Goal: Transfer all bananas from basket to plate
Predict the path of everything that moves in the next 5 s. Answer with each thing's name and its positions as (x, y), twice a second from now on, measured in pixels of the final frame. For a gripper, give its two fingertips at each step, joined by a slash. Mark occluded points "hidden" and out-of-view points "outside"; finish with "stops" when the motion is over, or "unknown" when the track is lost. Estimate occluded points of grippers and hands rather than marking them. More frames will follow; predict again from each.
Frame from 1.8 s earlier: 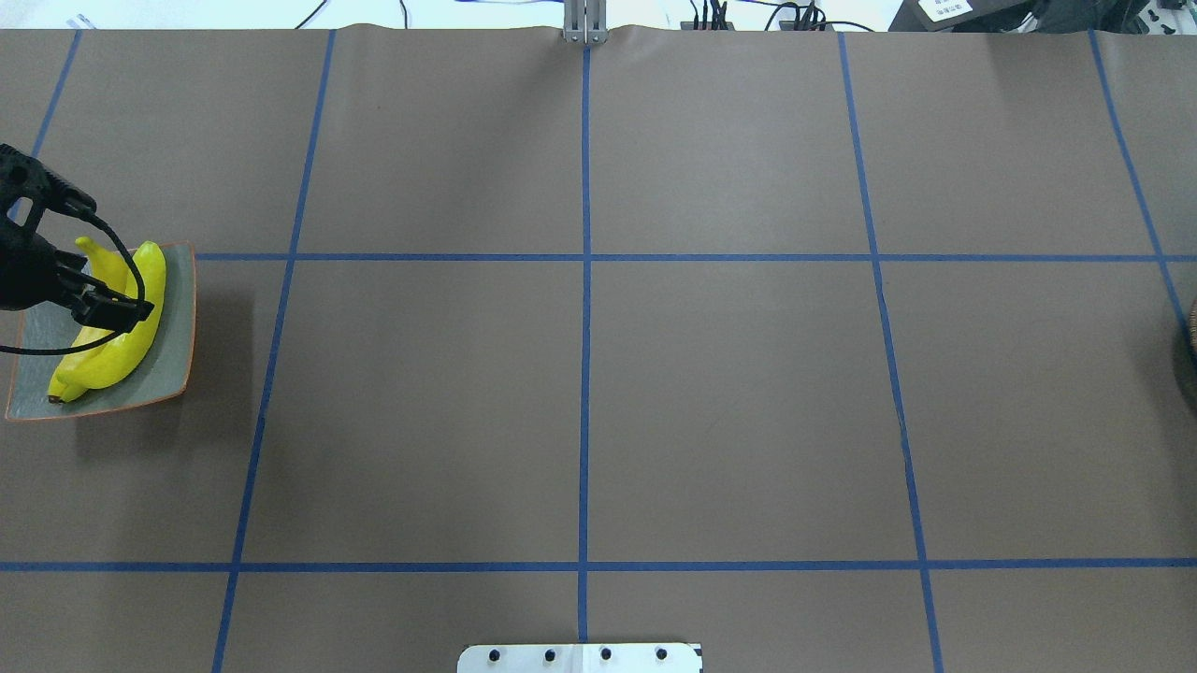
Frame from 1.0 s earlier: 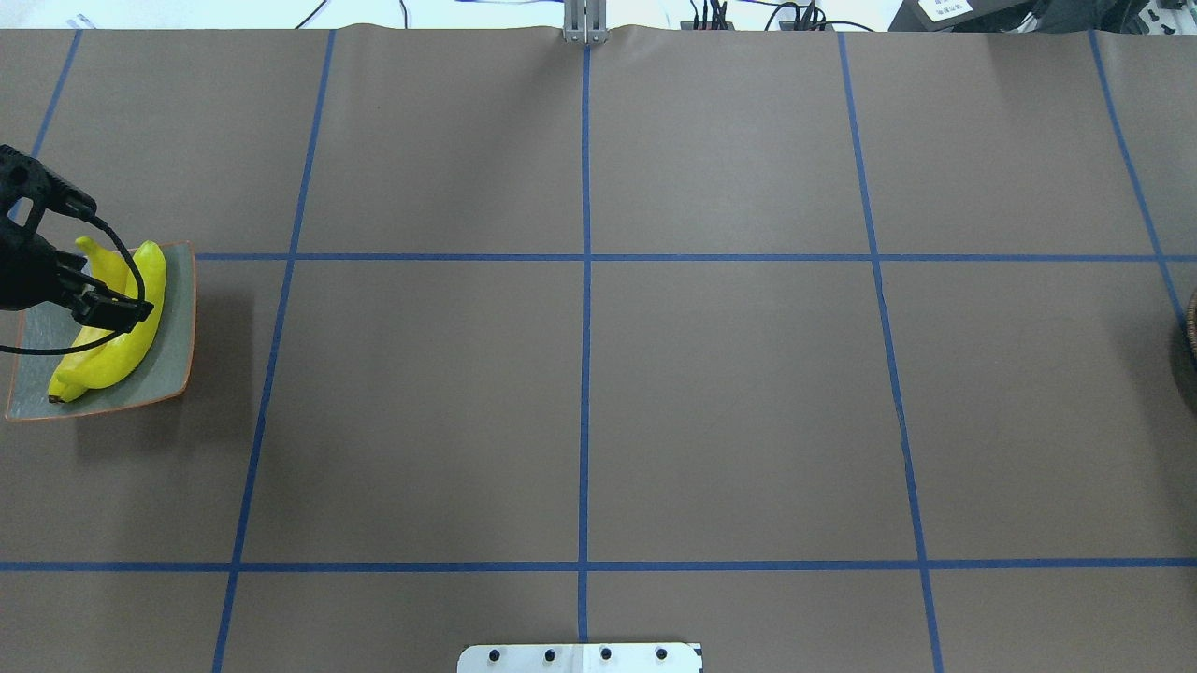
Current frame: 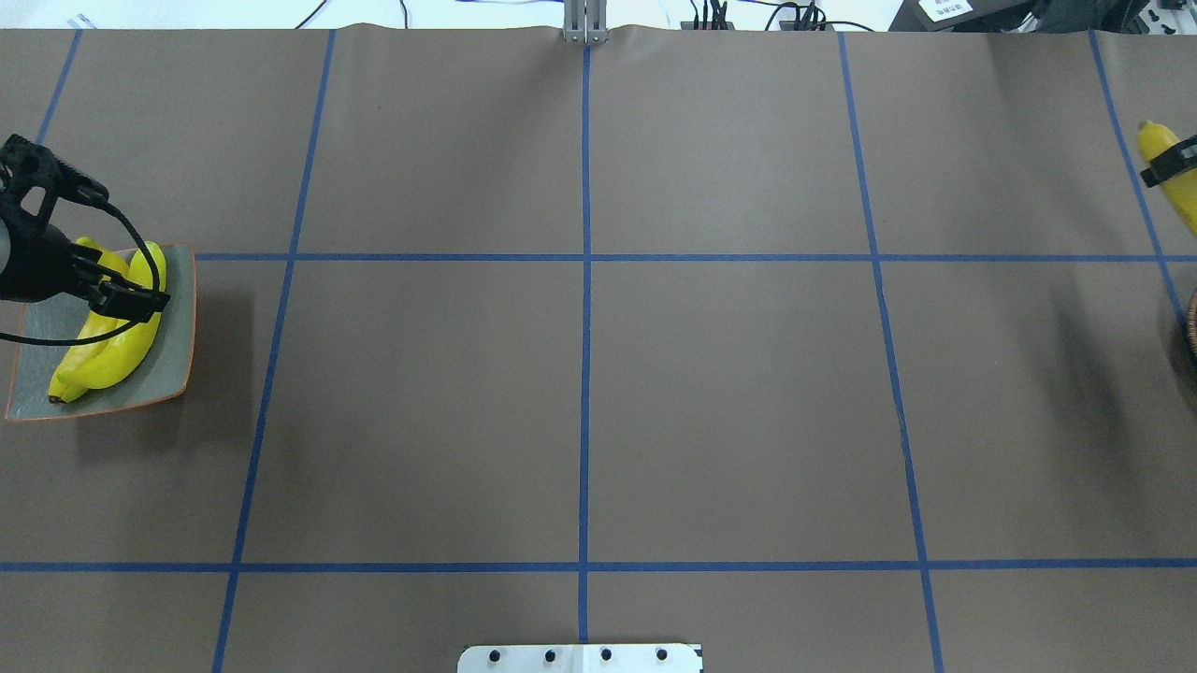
yellow banana: (1176, 178) (953, 208) (775, 220) (657, 217) (580, 213) (547, 234) (533, 260) (530, 263) (522, 276) (463, 294) (404, 312)
robot's left gripper: (101, 260)/(164, 301) (149, 232)/(214, 266) (285, 197)/(353, 214) (410, 210)/(474, 211) (480, 254)/(543, 254) (495, 262)/(558, 264) (495, 262)/(559, 264) (517, 270)/(561, 273) (540, 295)/(569, 298) (507, 313)/(535, 316) (402, 338)/(429, 340)
robot's right gripper: (1143, 178)/(1175, 164) (908, 163)/(941, 160) (754, 154)/(788, 171) (659, 151)/(691, 177) (587, 142)/(620, 174) (556, 160)/(591, 193) (546, 187)/(583, 220) (541, 187)/(578, 221) (535, 169)/(595, 219) (611, 143)/(695, 203) (771, 166)/(853, 197)

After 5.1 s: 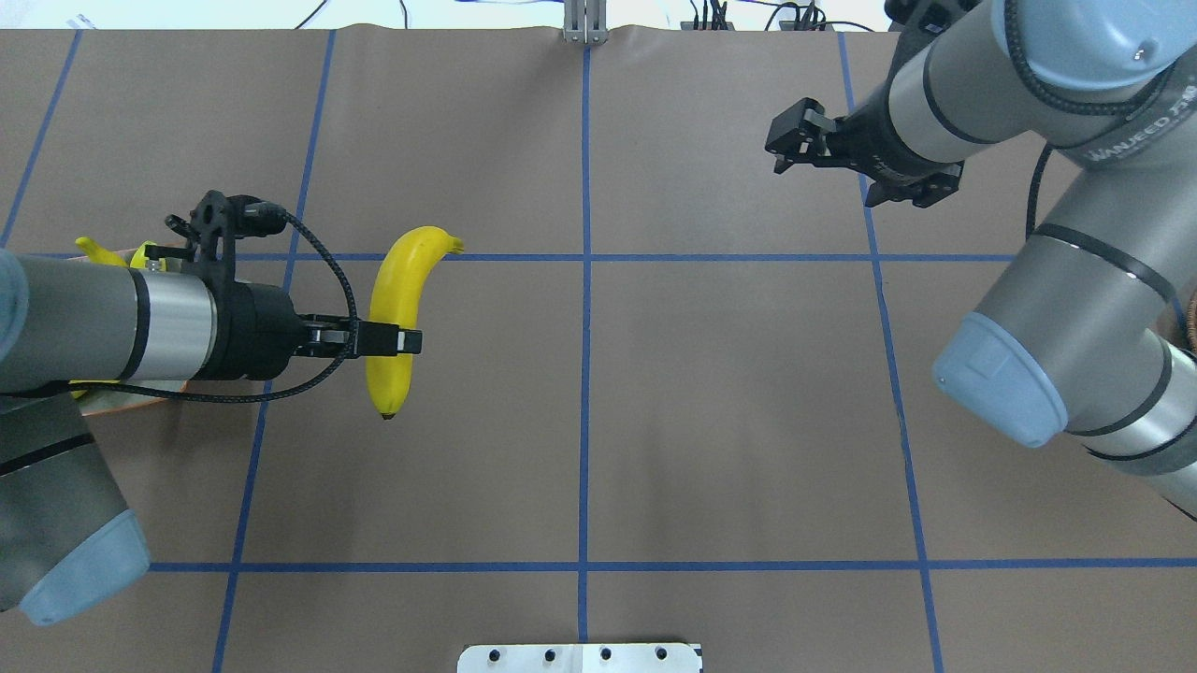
yellow banana: (398, 314) (267, 316) (154, 316) (104, 310) (104, 307) (124, 307) stops
robot's left gripper: (389, 338)/(415, 340) (257, 339)/(284, 343) (140, 343)/(170, 349) (84, 331)/(116, 337) (84, 322)/(117, 328) (72, 319)/(127, 330) (65, 314)/(136, 334) (72, 291)/(135, 309) (75, 273)/(136, 290) stops
robot's right gripper: (788, 168)/(871, 196) (934, 172)/(1021, 175) (1066, 165)/(1154, 149) (1114, 162)/outside (1117, 161)/outside (1118, 160)/outside (1121, 159)/outside (1176, 171)/outside outside outside outside

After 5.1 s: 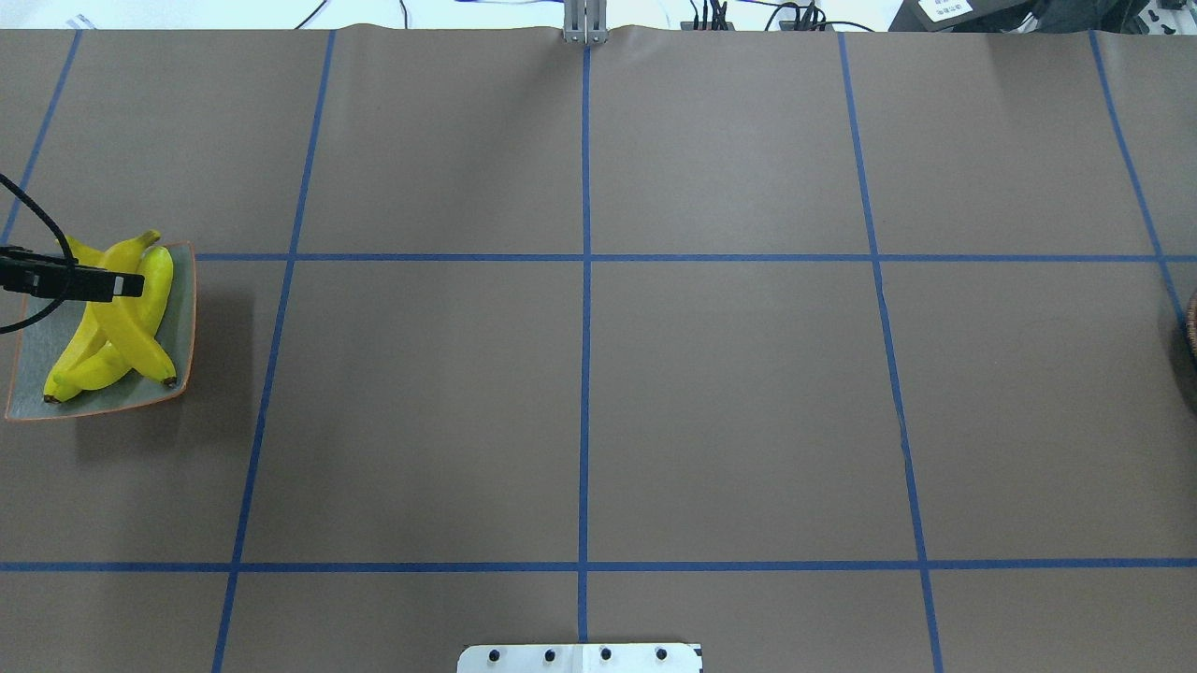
robot's left gripper: (80, 268)/(141, 285) (81, 268)/(142, 285) (85, 265)/(145, 282) (88, 263)/(148, 280) (92, 262)/(152, 279) (101, 256)/(161, 274) stops

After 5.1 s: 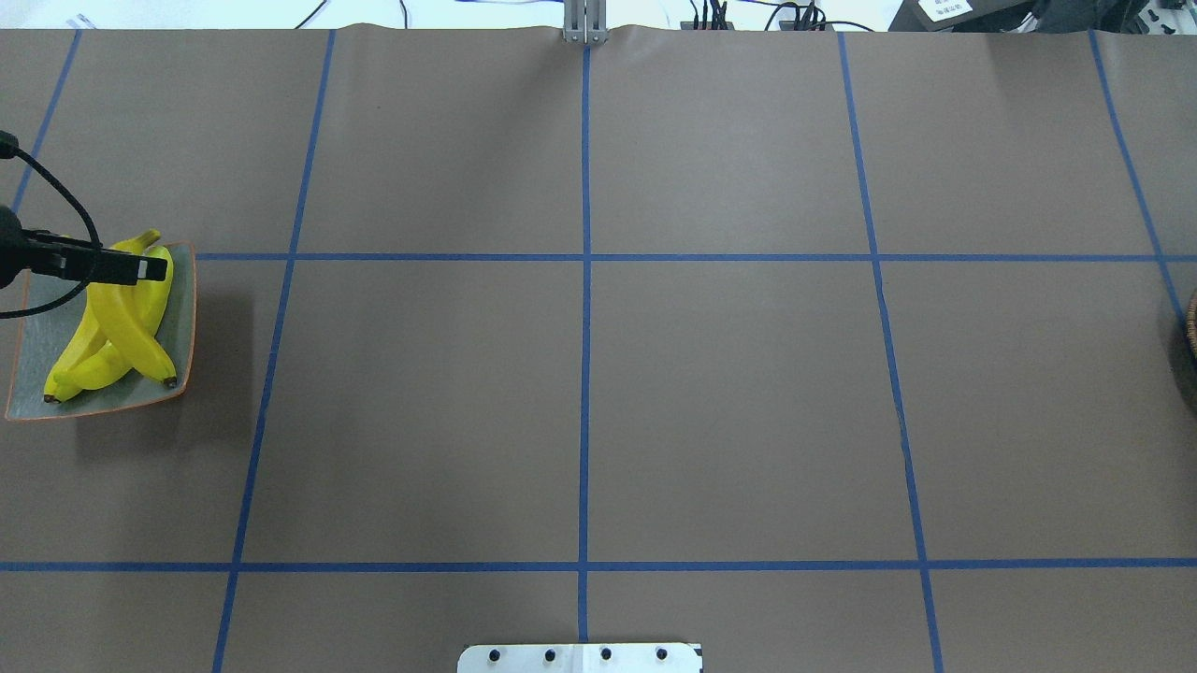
yellow banana: hidden hidden (1107, 80) (983, 117) (831, 161) (687, 204) (635, 228) (612, 247) (604, 260) (597, 273) (594, 270)
robot's left gripper: (105, 253)/(165, 269) (113, 248)/(172, 265) (172, 215)/(229, 221) (315, 194)/(371, 179) (424, 205)/(483, 173) (500, 219)/(563, 187) (533, 224)/(598, 192) (549, 245)/(616, 216) (559, 256)/(623, 232) (593, 274)/(628, 265) (591, 277)/(622, 270)
robot's right gripper: outside outside (1195, 6)/outside (1027, 19)/(1039, 48) (871, 72)/(889, 100) (728, 107)/(752, 135) (673, 136)/(700, 162) (646, 144)/(674, 168) (627, 147)/(656, 171) (610, 155)/(640, 179) (607, 130)/(671, 178)

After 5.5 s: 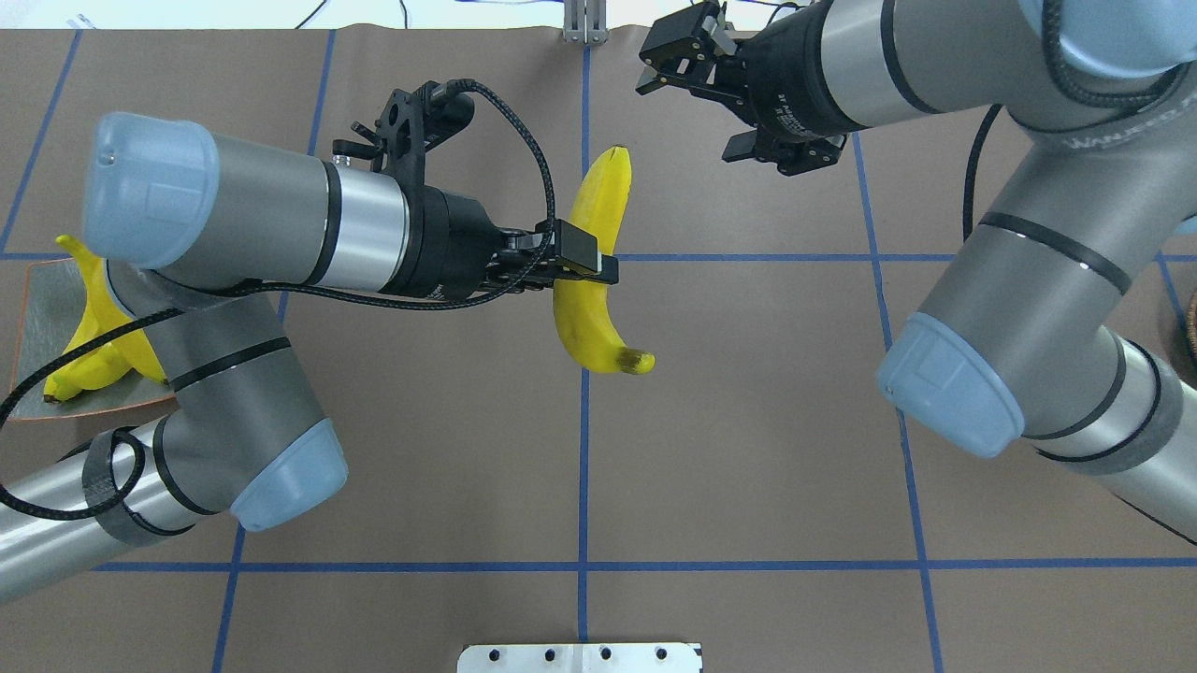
yellow banana: (591, 267) (453, 245) (266, 251) (146, 239) (104, 235) (62, 235) (64, 252) (67, 269) (68, 287) (57, 316) (51, 333)
robot's left gripper: (568, 280)/(598, 274) (442, 260)/(468, 253) (257, 247)/(281, 254) (145, 235)/(168, 256) (73, 213)/(95, 242) (51, 213)/(74, 242) (57, 222)/(80, 250) (69, 245)/(89, 273) (67, 246)/(94, 286) (62, 242)/(96, 292) (66, 244)/(101, 295)
robot's right gripper: (687, 83)/(764, 139) (867, 86)/(946, 114) (1029, 106)/(1113, 109) (1079, 114)/(1165, 114) stops

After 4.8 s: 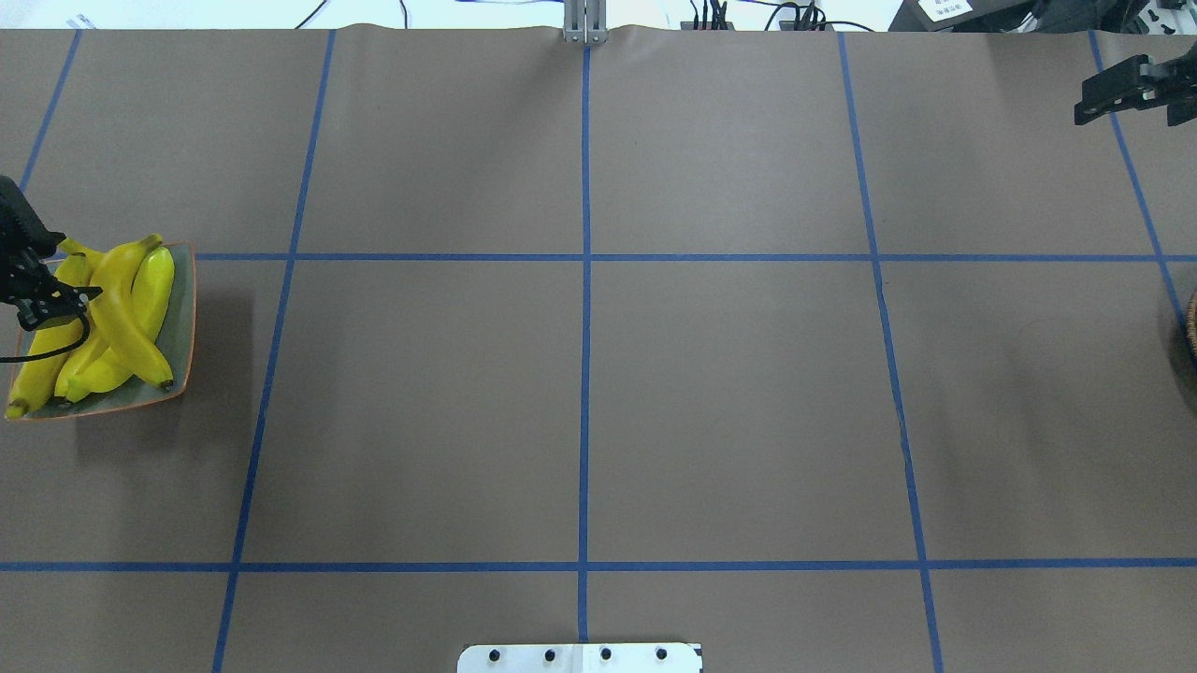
robot's left gripper: (62, 241)/(96, 292) (69, 265)/(116, 315) outside outside outside outside outside outside outside outside outside
robot's right gripper: (1079, 116)/(1165, 115) (1080, 115)/(1165, 115) (1099, 117)/(1186, 116) outside outside outside outside outside outside outside outside

